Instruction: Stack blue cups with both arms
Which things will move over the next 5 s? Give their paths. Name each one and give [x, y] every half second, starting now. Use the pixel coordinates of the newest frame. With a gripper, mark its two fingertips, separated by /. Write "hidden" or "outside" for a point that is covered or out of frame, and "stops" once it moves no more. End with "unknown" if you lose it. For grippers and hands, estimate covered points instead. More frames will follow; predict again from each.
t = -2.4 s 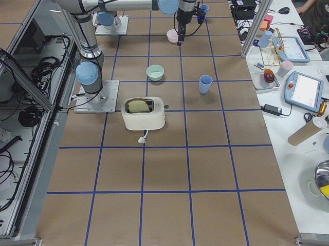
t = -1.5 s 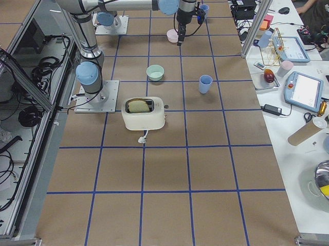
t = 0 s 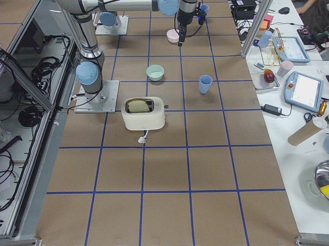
blue cup: [205, 84] [205, 84] [205, 84] [205, 84] [205, 84] [204, 84] [203, 84] [201, 83] [200, 80] [200, 77] [199, 75]
blue cup: [204, 13] [204, 13] [204, 13] [204, 12] [204, 12] [204, 14] [205, 23] [206, 32] hidden hidden hidden
right gripper: [180, 47]/[180, 42] [192, 63]/[192, 58] [204, 79]/[203, 74] [209, 88]/[209, 83] [208, 91]/[207, 86] [206, 92]/[206, 87] [204, 90]/[204, 86] [202, 87]/[202, 85] [202, 85]/[202, 83] [201, 82]/[201, 80] [201, 80]/[201, 78]
left gripper: outside outside [201, 14]/[202, 11] [201, 14]/[202, 11] [202, 13]/[203, 11] [204, 15]/[204, 13] [206, 24]/[206, 22] [208, 33]/[208, 31] [207, 39]/[207, 37] [207, 45]/[207, 43] [207, 51]/[207, 49]

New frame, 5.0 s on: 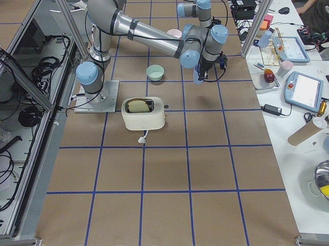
blue cup: [199, 75] [204, 65] [208, 55] [206, 39] [208, 37] [211, 36] [211, 38] [210, 39] [210, 41] [209, 43] [209, 45]
right gripper: [200, 80]/[200, 78] [205, 69]/[205, 67] [209, 59]/[209, 56] [205, 43]/[205, 41] [208, 42]/[208, 39] [211, 41]/[211, 38] [211, 42]/[211, 39] [211, 43]/[211, 40] [210, 45]/[210, 42] [209, 49]/[209, 45] [208, 53]/[208, 48]

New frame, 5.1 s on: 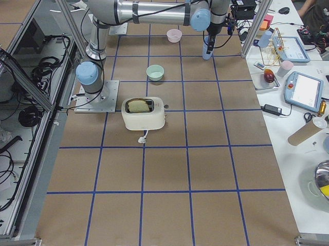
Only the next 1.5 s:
right gripper: [208, 54]/[208, 49] [191, 56]/[191, 51] [185, 53]/[185, 48] [181, 50]/[181, 45]

